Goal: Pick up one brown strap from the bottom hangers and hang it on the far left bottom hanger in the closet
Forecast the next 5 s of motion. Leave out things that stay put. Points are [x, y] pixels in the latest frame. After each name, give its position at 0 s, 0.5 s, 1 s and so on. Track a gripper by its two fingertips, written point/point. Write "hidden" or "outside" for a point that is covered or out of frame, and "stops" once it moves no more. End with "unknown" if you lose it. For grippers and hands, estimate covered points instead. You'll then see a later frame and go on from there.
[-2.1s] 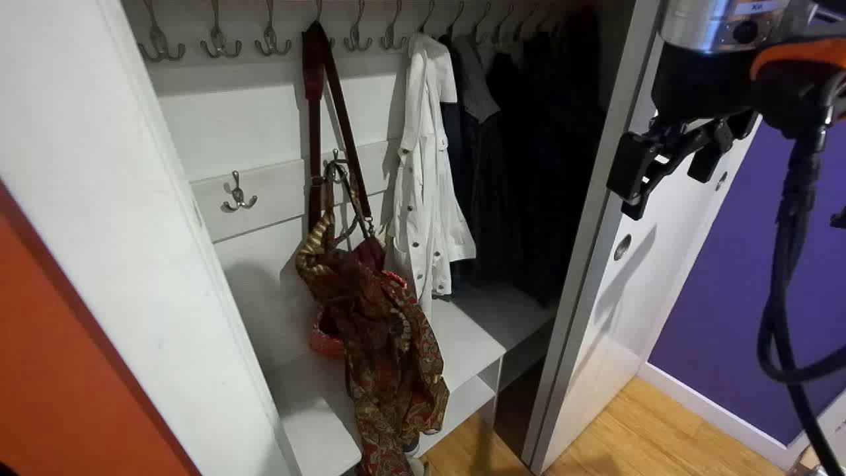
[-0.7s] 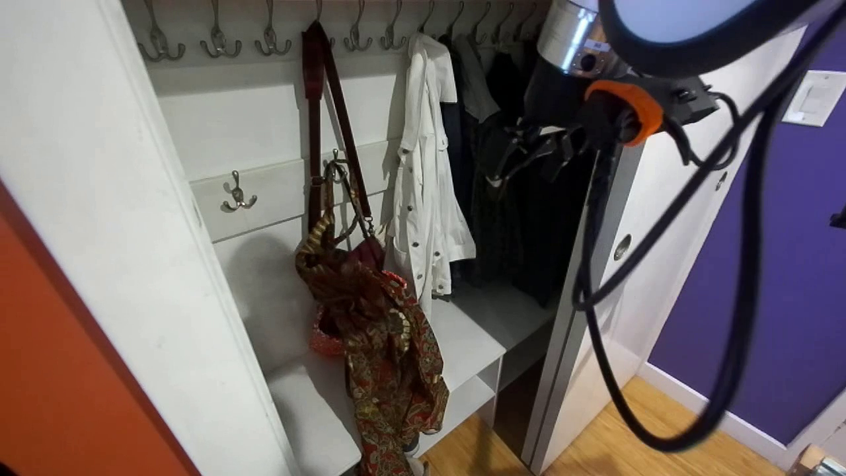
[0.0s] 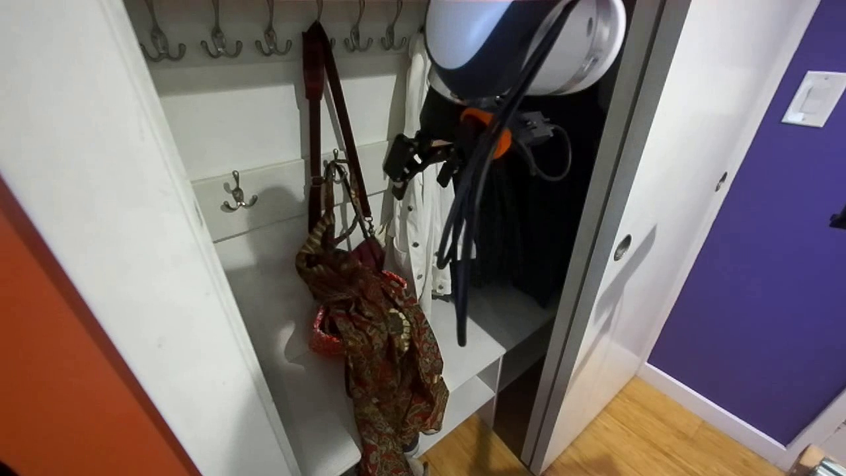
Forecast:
gripper: [441, 182]/[400, 194] [419, 179]/[379, 189] [416, 182]/[377, 191] [396, 185]/[365, 195] [386, 187]/[360, 196] [375, 194]/[350, 203] [374, 193]/[349, 202] [371, 189]/[348, 199] [367, 185]/[346, 197] [358, 183]/[342, 193] [353, 179]/[349, 182]

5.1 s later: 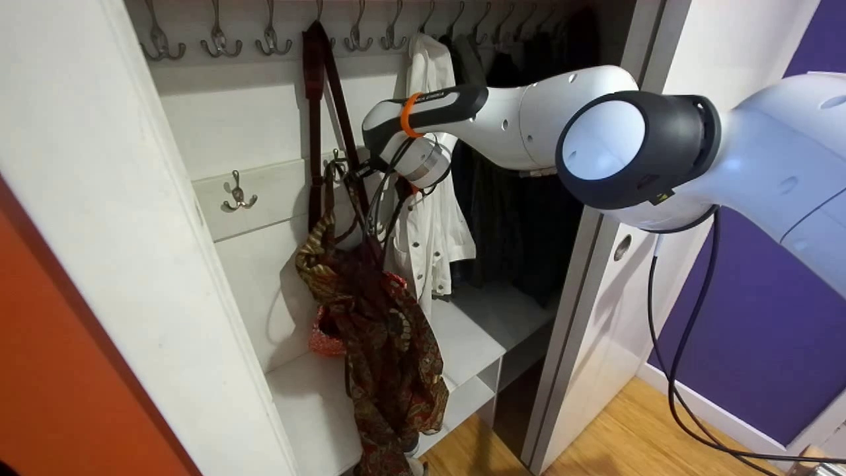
brown garment strap: [332, 196] [333, 191] [334, 181] [334, 176] [330, 178] [324, 186] [317, 194] [314, 191] [312, 181] [311, 170] [319, 176]
gripper: [352, 178]/[351, 179] [349, 163]/[348, 163] [346, 140]/[346, 140] [340, 135]/[340, 135] [329, 136]/[329, 136] [320, 159]/[320, 159] [298, 177]/[298, 178] [293, 183]/[293, 184] [295, 144]/[295, 145] [294, 127]/[294, 128] [316, 120]/[316, 120]

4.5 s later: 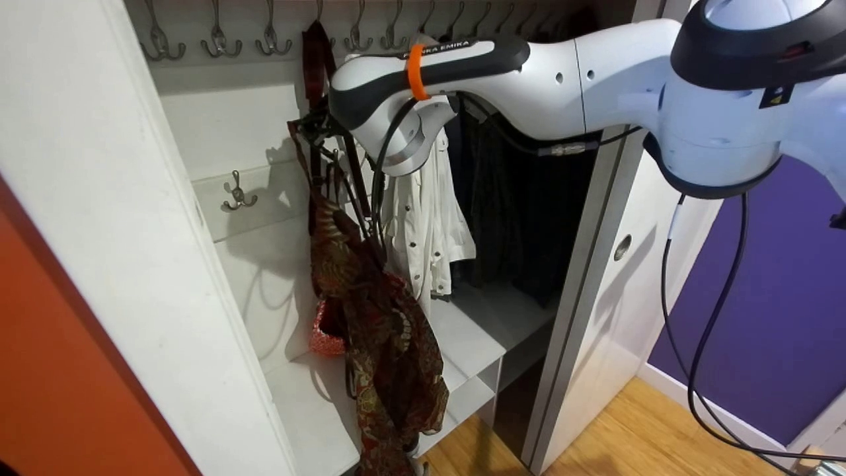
brown garment strap: [311, 169] [320, 176] [329, 183] [335, 189] [332, 187] [325, 187] [301, 198] [277, 207] [270, 203] [262, 199] [254, 195]
gripper: [294, 127]/[294, 127] [318, 120]/[318, 121] [335, 128]/[334, 128] [337, 131]/[337, 132] [320, 123]/[320, 123] [319, 146]/[318, 147] [281, 162]/[281, 163] [266, 176]/[266, 177] [261, 173]/[261, 174] [248, 163]/[247, 164] [239, 156]/[239, 157]

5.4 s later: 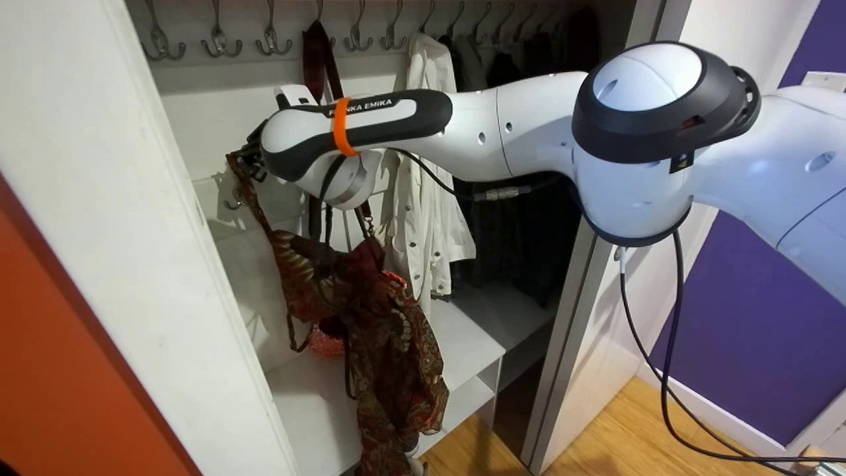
brown garment strap: [250, 194] [248, 197] [245, 198] [242, 200] [243, 202] [246, 211] [259, 232] stops
gripper: [234, 158]/[234, 159] [230, 162]/[230, 163] [230, 163]/[230, 164] [220, 163]/[219, 166] [222, 145]/[220, 167] [228, 143]/[225, 181] [236, 156]/[236, 191] [240, 156]/[236, 188] [251, 150]/[237, 176] [258, 159]/[233, 175] [256, 160]/[229, 173]

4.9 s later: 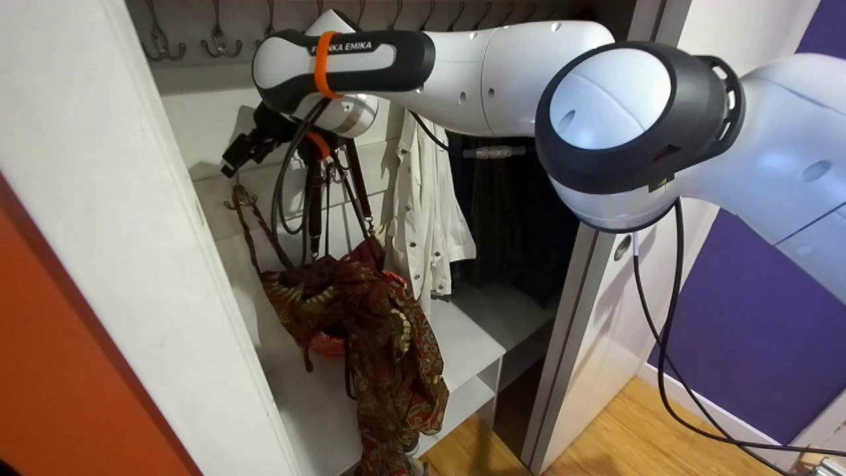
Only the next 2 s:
gripper: [256, 160]/[229, 173] [277, 163]/[248, 173] [297, 162]/[264, 167] [298, 169]/[265, 174] [286, 176]/[254, 183]

